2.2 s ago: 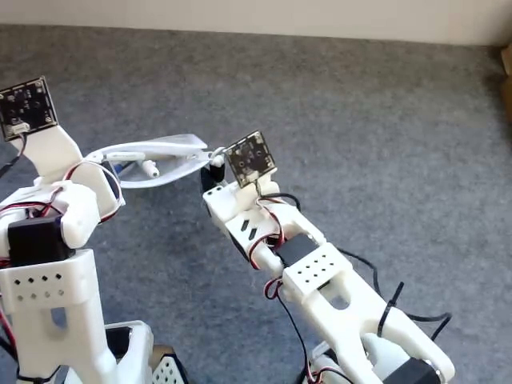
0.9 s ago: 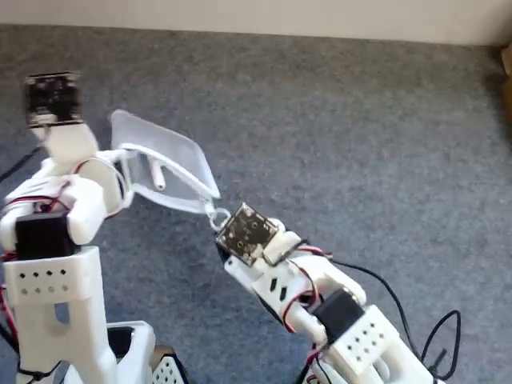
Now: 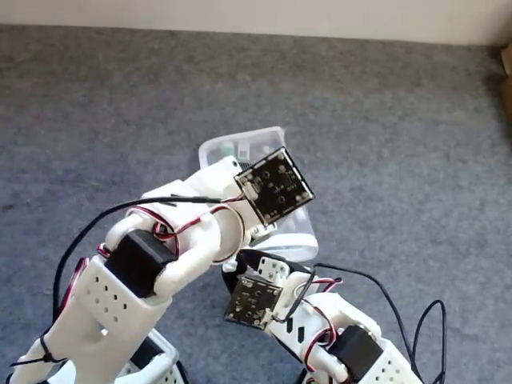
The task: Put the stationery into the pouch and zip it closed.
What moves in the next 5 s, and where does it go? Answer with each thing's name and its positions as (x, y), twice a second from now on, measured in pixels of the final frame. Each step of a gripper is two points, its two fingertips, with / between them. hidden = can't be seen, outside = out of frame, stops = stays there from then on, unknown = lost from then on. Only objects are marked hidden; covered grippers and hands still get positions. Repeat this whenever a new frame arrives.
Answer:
translucent zipper pouch: (258, 195) (270, 179) (274, 173) (278, 168) (281, 162) (283, 159) (284, 160) (284, 163) stops
left gripper: (258, 184)/(260, 191) (222, 162)/(226, 169) (240, 178)/(243, 185) (257, 194)/(259, 200) (269, 203)/(270, 209) (258, 190)/(261, 196) (257, 191)/(259, 197) (264, 192)/(266, 198) (271, 193)/(273, 199) (276, 192)/(278, 198) (280, 191)/(282, 197)
right gripper: (229, 263)/(238, 255) (250, 244)/(260, 234) (262, 231)/(272, 223) (274, 218)/(285, 211) (285, 207)/(296, 200) (289, 202)/(301, 194) (290, 201)/(302, 193) (288, 204)/(300, 196) (285, 207)/(297, 199) (289, 204)/(301, 196) (304, 191)/(317, 185)

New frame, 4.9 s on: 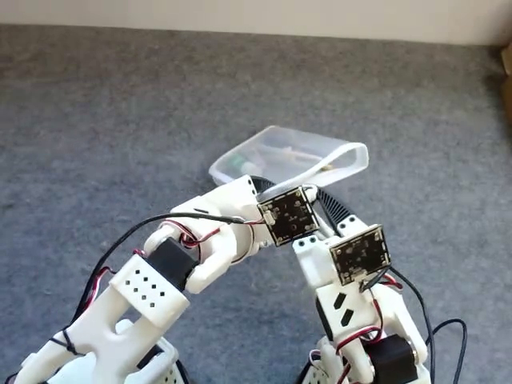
left gripper: (279, 192)/(282, 198) (281, 186)/(283, 193) (279, 186)/(282, 192) (268, 179)/(271, 186) (268, 179)/(271, 186) (266, 178)/(270, 185) (269, 181)/(272, 187) stops
right gripper: (302, 194)/(314, 188) (313, 180)/(327, 174) (323, 169)/(338, 164) (326, 167)/(340, 162) (333, 166)/(346, 161) (297, 187)/(311, 178) (308, 185)/(322, 178) (320, 178)/(334, 171) (334, 168)/(348, 162) (349, 161)/(362, 157) (363, 158)/(376, 155)

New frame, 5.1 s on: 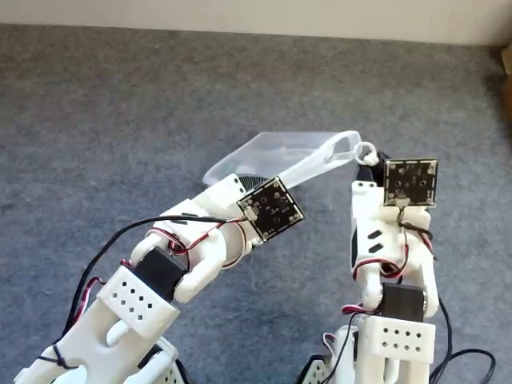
translucent zipper pouch: (281, 162) (290, 166) (288, 167) (283, 183) (269, 185) (257, 210) (253, 222) stops
left gripper: (272, 182)/(275, 189) (278, 185)/(282, 191) (272, 184)/(275, 190) (251, 194)/(259, 208) (203, 170)/(231, 198) (147, 198)/(183, 215) (124, 219)/(155, 228) (121, 226)/(143, 232) (119, 233)/(131, 237) (120, 241)/(128, 243) (123, 248)/(130, 251)
right gripper: (366, 158)/(378, 154) (398, 159)/(411, 158) (399, 169)/(413, 167) (341, 205)/(384, 191) (326, 234)/(375, 218) (335, 242)/(385, 227) (341, 246)/(383, 234) (343, 251)/(371, 243) (346, 256)/(360, 252) (344, 262)/(353, 259) (341, 267)/(350, 265)

